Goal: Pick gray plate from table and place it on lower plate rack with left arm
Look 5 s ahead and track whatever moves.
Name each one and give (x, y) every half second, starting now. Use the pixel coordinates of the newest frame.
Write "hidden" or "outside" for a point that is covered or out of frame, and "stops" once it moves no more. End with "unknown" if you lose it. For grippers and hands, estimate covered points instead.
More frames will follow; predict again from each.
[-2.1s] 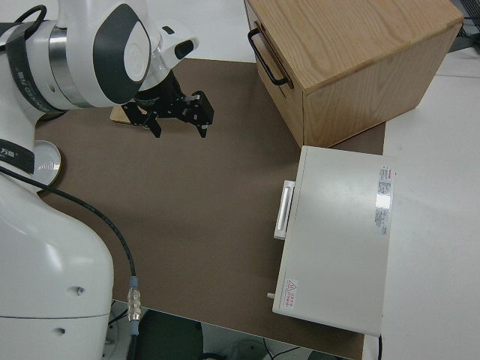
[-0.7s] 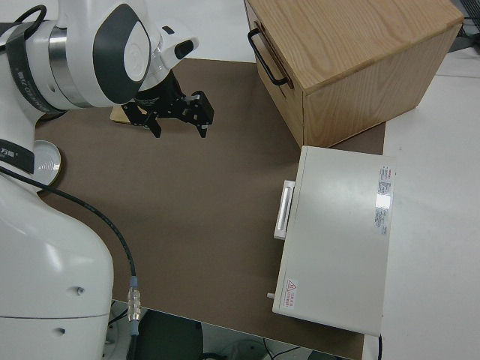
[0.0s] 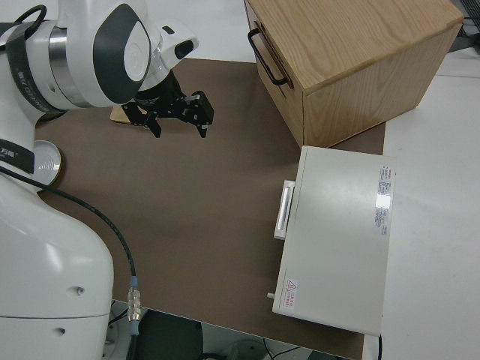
gray plate: (35, 167) (35, 167) (35, 167) (35, 167) (35, 167) (35, 167) (35, 167) (35, 167) (29, 158) (22, 149) hidden

